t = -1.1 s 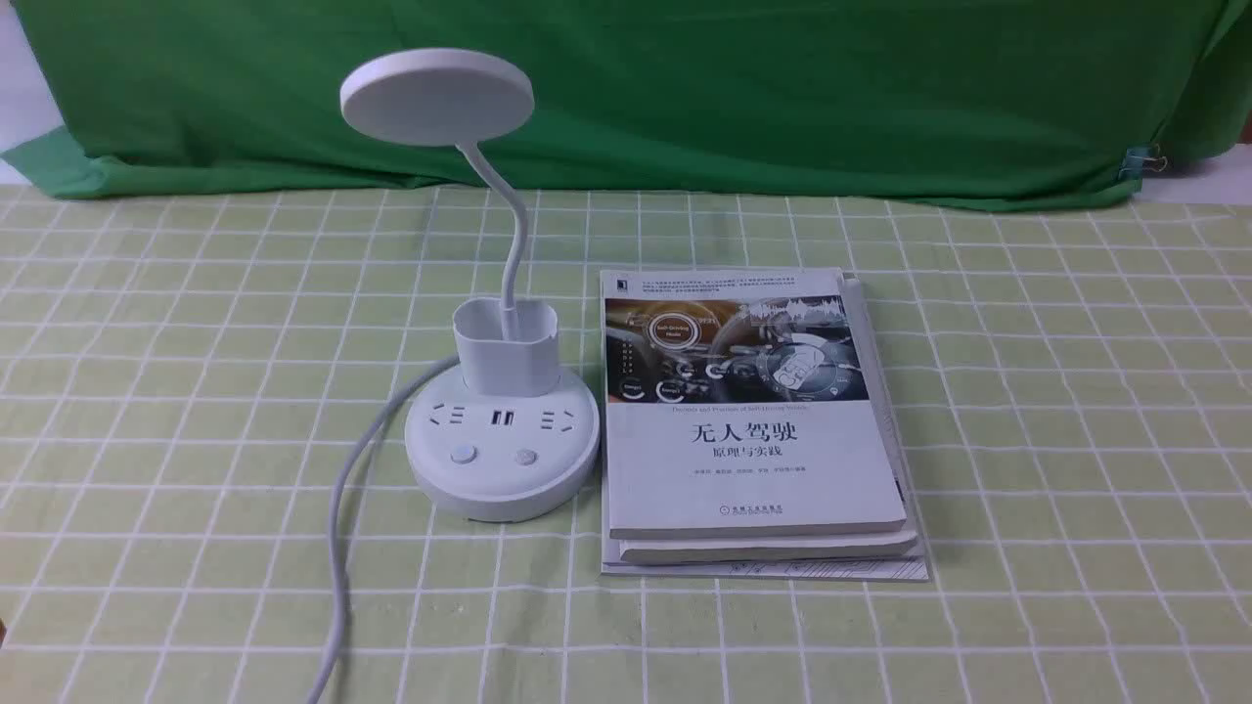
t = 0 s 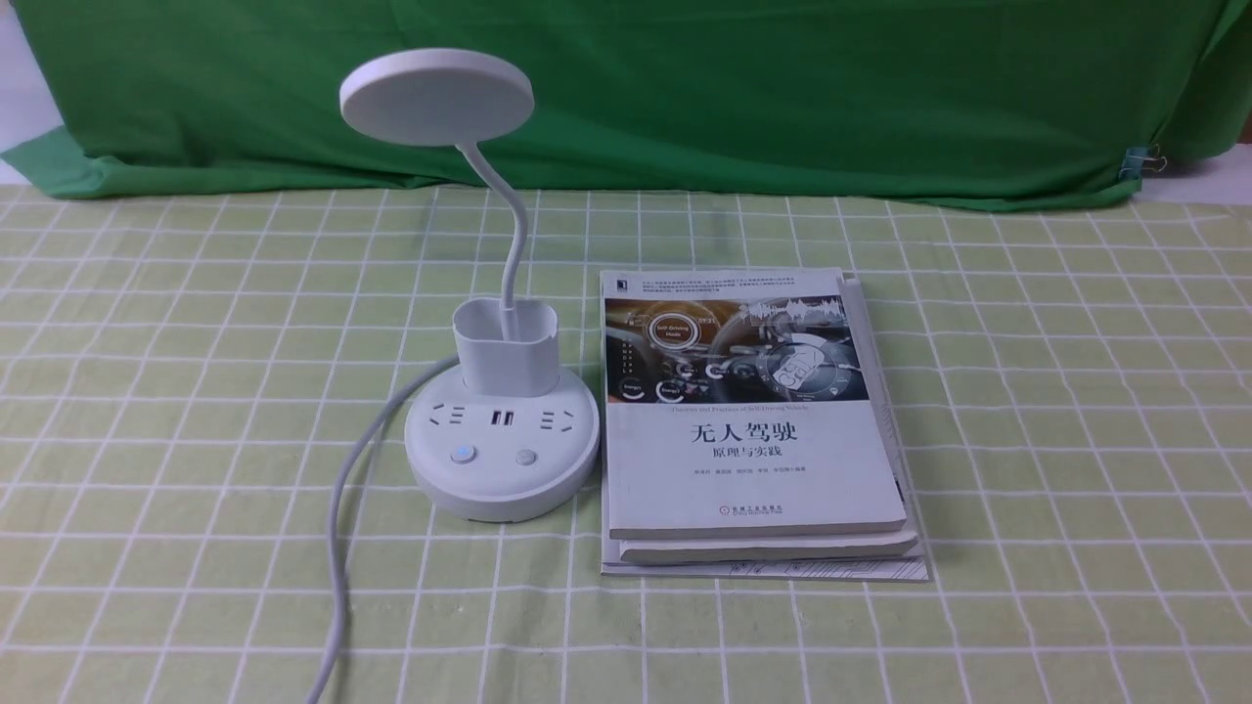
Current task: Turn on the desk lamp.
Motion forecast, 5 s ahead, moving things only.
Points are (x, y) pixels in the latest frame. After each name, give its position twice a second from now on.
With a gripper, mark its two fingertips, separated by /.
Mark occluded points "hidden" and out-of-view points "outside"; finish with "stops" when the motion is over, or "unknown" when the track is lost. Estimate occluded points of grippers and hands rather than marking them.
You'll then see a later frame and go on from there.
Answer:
robot's left gripper: outside outside outside (19, 433)/(23, 432) (376, 478)/(379, 478) (528, 449)/(530, 450) (530, 430)/(533, 431) (534, 441)/(537, 442) stops

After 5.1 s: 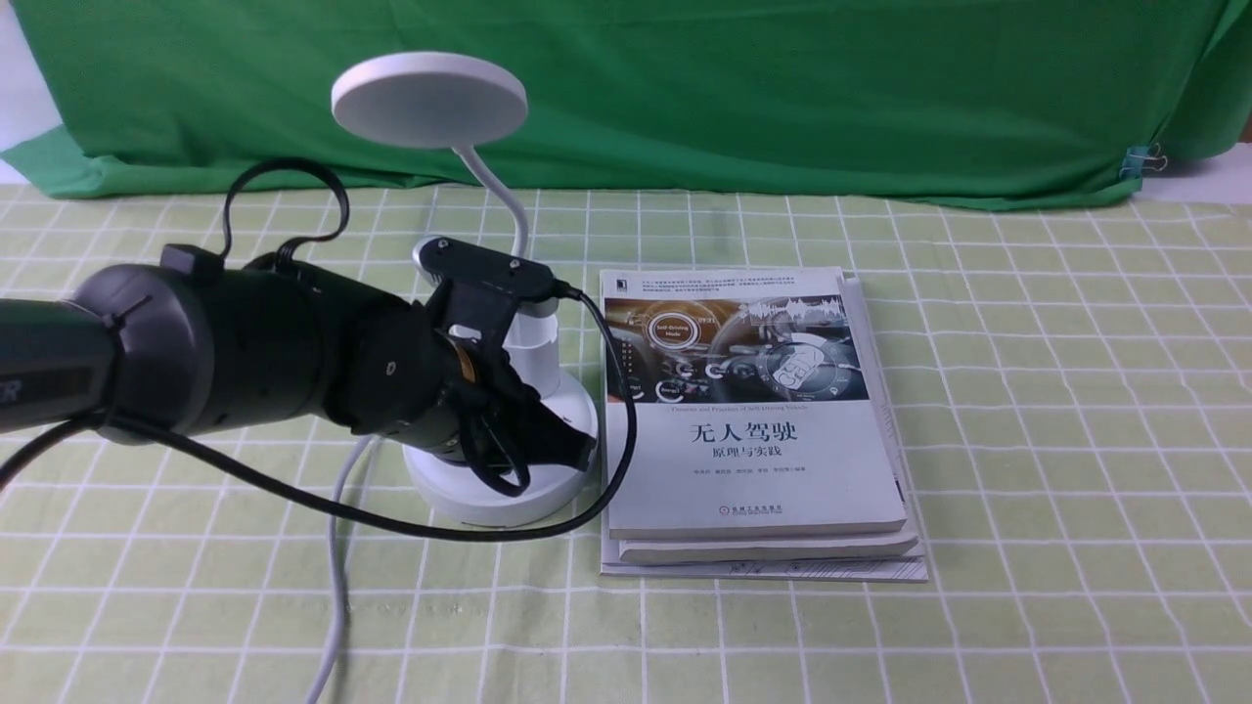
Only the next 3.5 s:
robot's left gripper: (528, 438)/(530, 439) (528, 450)/(531, 451) (533, 441)/(536, 442) (465, 470)/(468, 471) (308, 477)/(311, 478) (201, 464)/(205, 465) (169, 458)/(174, 460) outside

